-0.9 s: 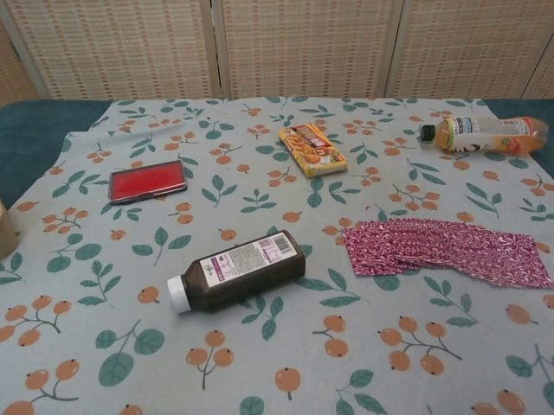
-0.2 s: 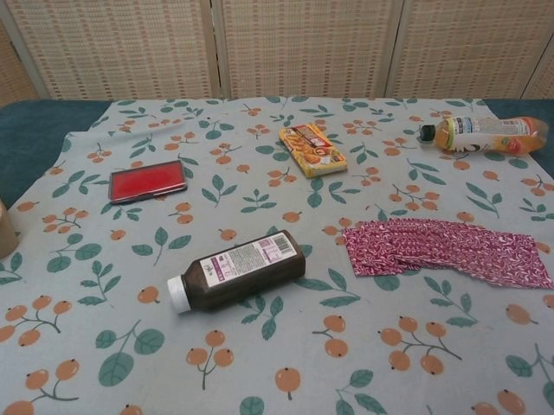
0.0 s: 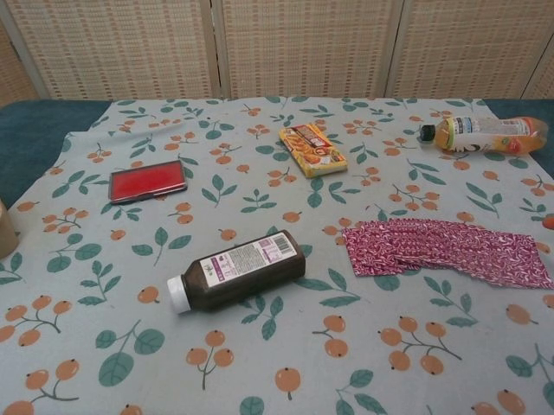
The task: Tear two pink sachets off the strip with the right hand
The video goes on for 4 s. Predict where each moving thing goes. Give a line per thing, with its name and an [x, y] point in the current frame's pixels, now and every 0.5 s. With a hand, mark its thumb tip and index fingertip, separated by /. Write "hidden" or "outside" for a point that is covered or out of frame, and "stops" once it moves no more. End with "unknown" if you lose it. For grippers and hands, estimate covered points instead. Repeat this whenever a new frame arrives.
pink patterned sachet: [522, 260] [522, 260] [537, 261] hidden hidden hidden hidden hidden hidden
pink patterned sachet: [507, 259] [507, 259] [507, 259] [507, 259] [507, 259] [500, 259] [511, 246] [534, 230] [544, 220]
right robot hand: [552, 246]/[544, 223] [552, 270]/[512, 250] [552, 275]/[531, 256] outside outside [551, 267]/[512, 269] [552, 266]/[527, 261] outside outside

